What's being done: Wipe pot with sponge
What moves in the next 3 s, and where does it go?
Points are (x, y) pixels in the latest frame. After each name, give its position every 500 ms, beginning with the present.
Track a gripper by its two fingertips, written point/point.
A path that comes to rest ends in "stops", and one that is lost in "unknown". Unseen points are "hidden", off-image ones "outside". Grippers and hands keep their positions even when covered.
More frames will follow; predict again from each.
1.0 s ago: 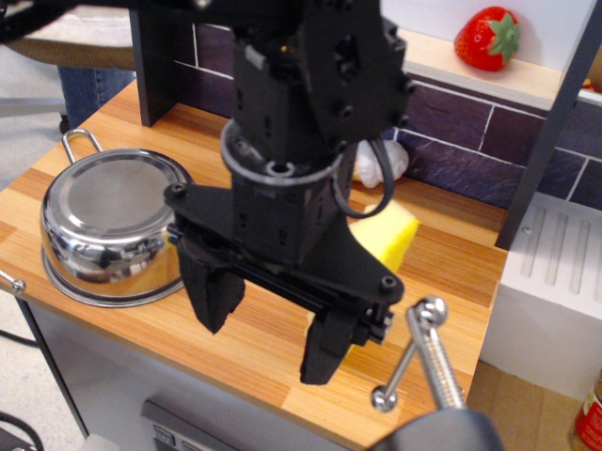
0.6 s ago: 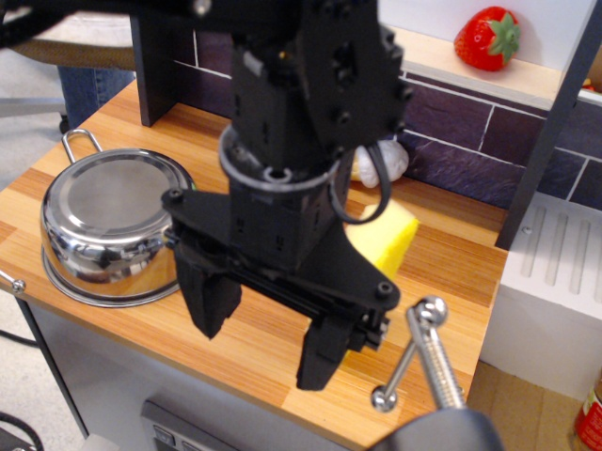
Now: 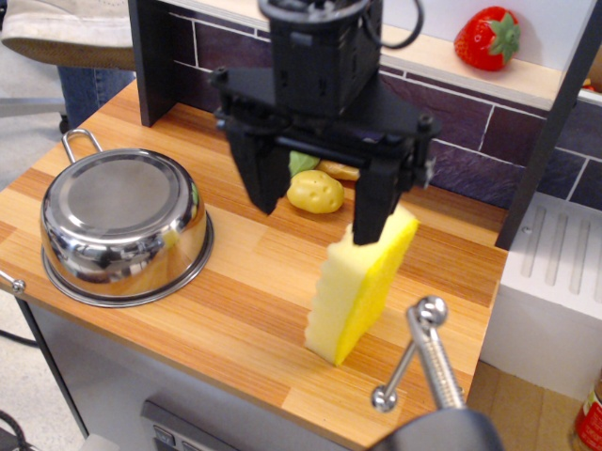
yellow sponge: (360, 280) (360, 280) (361, 281) (347, 278) (300, 240) (209, 175) (139, 137)
black robot gripper: (267, 212)/(365, 242) (322, 201)/(411, 230) (344, 234)/(429, 272) (320, 247)/(394, 286) (286, 195)/(335, 221) (184, 120)/(231, 137) (105, 90)/(148, 106)

